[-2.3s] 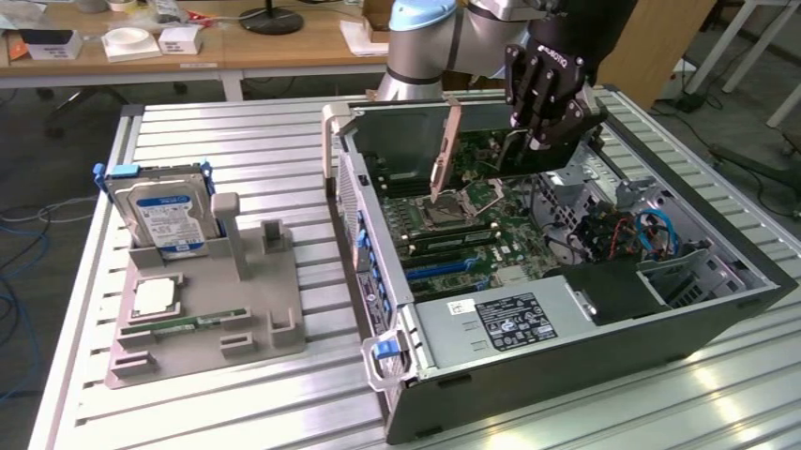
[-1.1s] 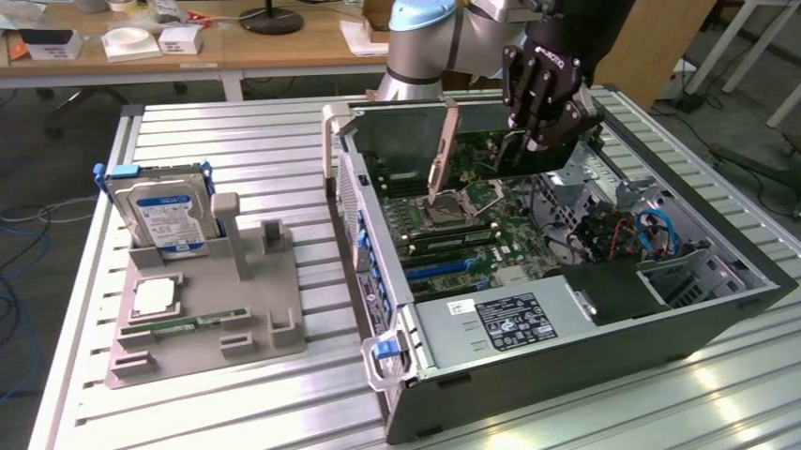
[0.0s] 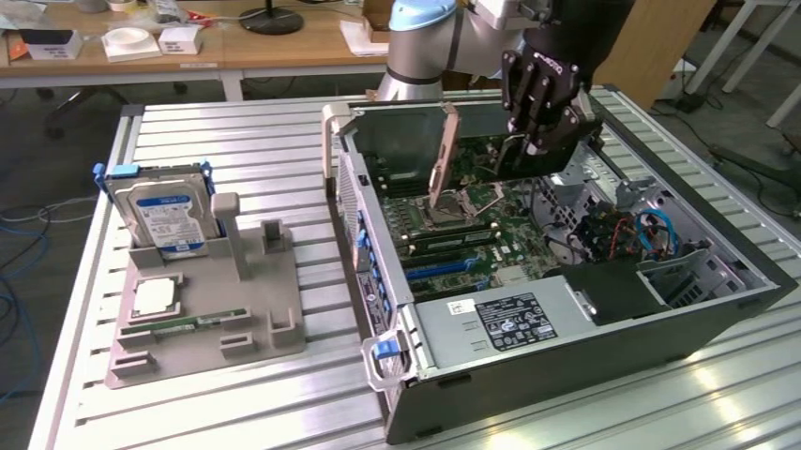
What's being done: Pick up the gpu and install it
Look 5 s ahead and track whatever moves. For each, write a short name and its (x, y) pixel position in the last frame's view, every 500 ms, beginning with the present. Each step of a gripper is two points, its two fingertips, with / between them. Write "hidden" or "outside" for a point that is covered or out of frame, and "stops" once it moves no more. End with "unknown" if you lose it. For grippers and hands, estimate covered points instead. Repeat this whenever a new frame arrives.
graphics card with metal bracket: (503, 156) (501, 162) (499, 167) (497, 173) (495, 179) (492, 185) (489, 191) (486, 197) (483, 201) (479, 201) (475, 201)
gripper: (512, 160)/(520, 170) (511, 164)/(518, 174) (509, 169)/(516, 179) (507, 175)/(514, 185) (504, 181)/(512, 191) (502, 187)/(509, 197) (500, 193)/(507, 203) (498, 198)/(505, 208) stops

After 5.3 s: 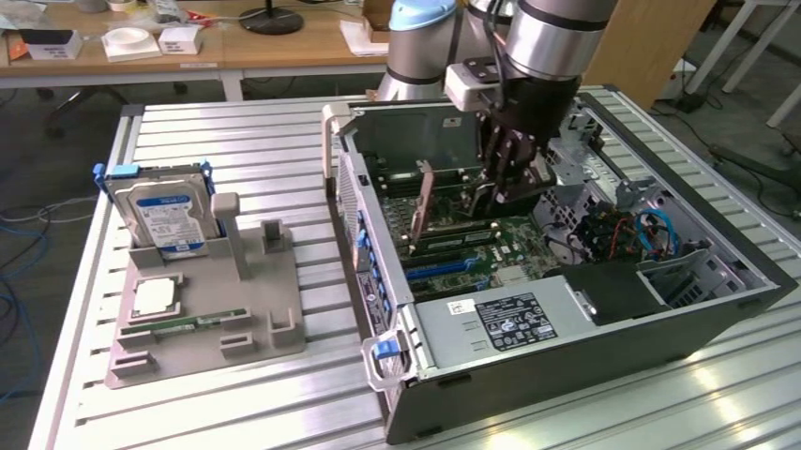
graphics card with metal bracket: (473, 201) (468, 206) (462, 210) (459, 215) (455, 220) (452, 223) (449, 227) stops
gripper: (488, 202)/(494, 212) (480, 207)/(486, 217) (475, 211)/(481, 221) (472, 216)/(478, 226) (470, 221)/(476, 230) (467, 225)/(473, 235) (461, 228)/(466, 238) stops

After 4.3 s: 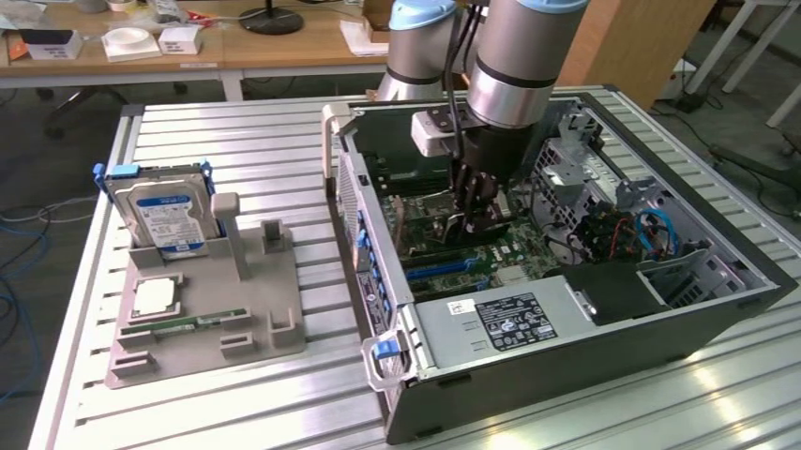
graphics card with metal bracket: (447, 230) (447, 230) (445, 231) (442, 234) (440, 239) (438, 243) (436, 244) (435, 246) stops
gripper: (460, 230)/(465, 240) (460, 230)/(465, 240) (457, 231)/(463, 241) (455, 234)/(460, 244) (454, 239)/(459, 248) (451, 242)/(456, 251) (449, 243)/(454, 252) (448, 246)/(453, 256) stops

